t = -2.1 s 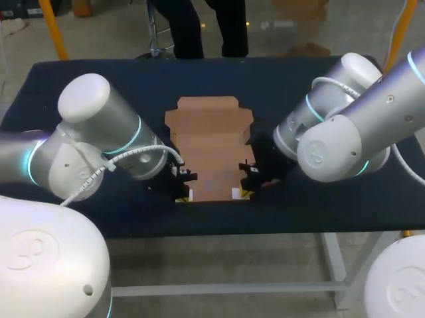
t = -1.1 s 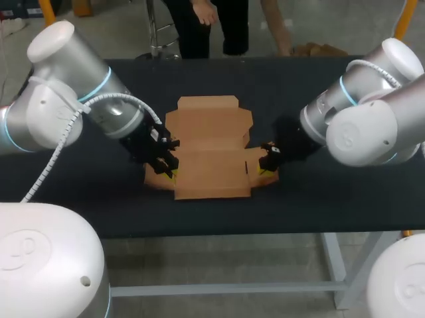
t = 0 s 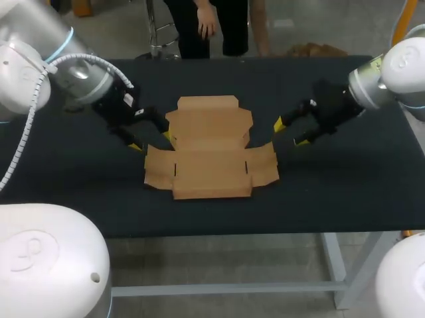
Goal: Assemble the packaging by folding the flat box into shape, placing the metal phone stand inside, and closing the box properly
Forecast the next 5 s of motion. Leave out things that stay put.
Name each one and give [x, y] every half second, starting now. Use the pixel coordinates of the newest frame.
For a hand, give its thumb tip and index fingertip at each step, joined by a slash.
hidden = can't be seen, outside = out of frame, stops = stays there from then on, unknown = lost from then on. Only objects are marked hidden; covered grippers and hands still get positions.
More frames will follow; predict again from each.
hand on the left: [215, 31]/[210, 38] [237, 6]/[234, 10] outside outside outside outside outside outside outside outside outside
robot's left gripper: [152, 139] [155, 135] [154, 116] [154, 106] [151, 100] [148, 99] [149, 102] [147, 106] stops
robot's right gripper: [290, 135] [290, 132] [287, 119] [276, 115] [268, 114] [260, 114] [252, 114] [245, 116] [242, 119] [244, 114] [247, 113]

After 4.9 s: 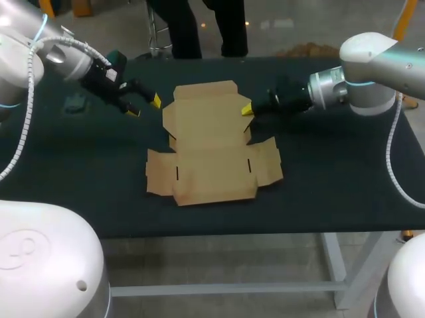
brown cardboard box: [212, 147] [213, 143] [214, 138] [213, 132] [212, 129] [211, 127] [210, 124] [209, 121] [208, 120] [208, 118] [208, 115]
robot's left gripper: [145, 107] [147, 103] [150, 99] [156, 98] [159, 96] [164, 92] [173, 88] [180, 88] [186, 88] stops
robot's right gripper: [247, 113] [247, 109] [252, 101] [253, 96] [253, 93] [251, 92] [251, 89] [250, 86] stops

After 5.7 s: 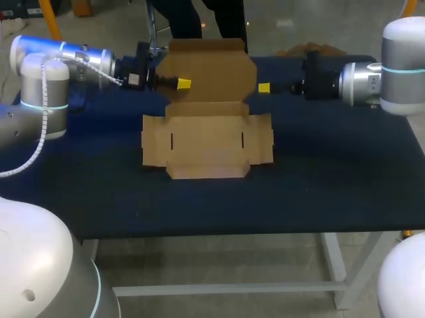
brown cardboard box: [207, 111] [211, 106] [212, 102] [213, 102] stops
hand on the left: outside outside outside outside [200, 4]/[196, 12] [207, 5]/[203, 12] [214, 5]/[210, 12] [221, 5]/[216, 10] [226, 3]/[221, 8] [231, 2]/[226, 5] [234, 1]/[229, 3]
hand on the right: outside outside outside outside [277, 8]/[282, 12] [275, 23]/[282, 26] [273, 39]/[282, 40] [272, 48]/[282, 48] outside outside outside
robot's left gripper: [185, 82] [188, 77] [190, 73] [190, 73] [190, 72] [191, 70] [194, 70] [193, 69] [193, 67] [190, 74] [191, 75]
robot's right gripper: [266, 88] [281, 96] [288, 109] [288, 111] [284, 109] [288, 119] [292, 130] [295, 138] [296, 147] [292, 156] [283, 156]

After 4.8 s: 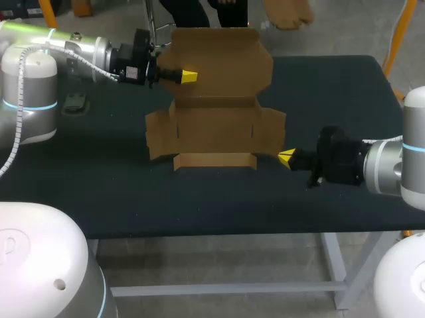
brown cardboard box: [216, 99] [215, 100] [214, 101] [214, 102] [214, 102] [214, 102] [214, 102] [214, 102] [214, 103] [214, 105] [214, 110]
robot's left gripper: [191, 75] [191, 76] [190, 79] [190, 79] [190, 79] [190, 79] [190, 79] [190, 79] [190, 79] [190, 79] [188, 88]
robot's right gripper: [286, 156] [280, 156] [274, 156] [253, 162] [237, 165] [223, 164] [216, 161] [212, 160] stops

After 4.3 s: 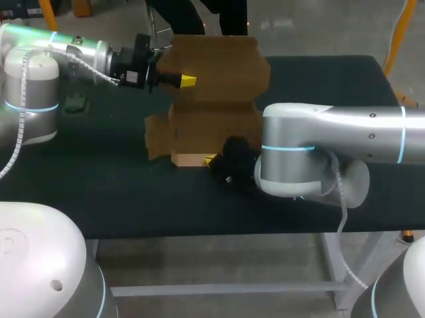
brown cardboard box: [214, 103] [214, 108] [214, 113] [214, 118] [214, 121] stops
hand on the left: outside outside outside outside outside outside outside outside outside [225, 1]/[222, 9] [180, 1]/[175, 6]
robot's left gripper: [190, 79] [189, 83] [188, 95] [188, 105] [189, 110] stops

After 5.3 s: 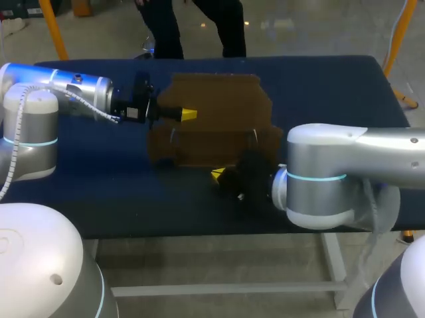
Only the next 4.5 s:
hand on the left: [148, 1]/[142, 5] [140, 7]/[124, 14] [140, 13]/[116, 22] [142, 21]/[119, 29] [142, 25]/[118, 32] stops
hand on the right: outside outside [199, 5]/[221, 3] [207, 13]/[226, 6] [209, 15]/[228, 7] [211, 15]/[229, 6] stops
robot's right gripper: [218, 174] [241, 186] [270, 188] [294, 183] [304, 170] [293, 156] [281, 147] [274, 146] [271, 150] [265, 156]

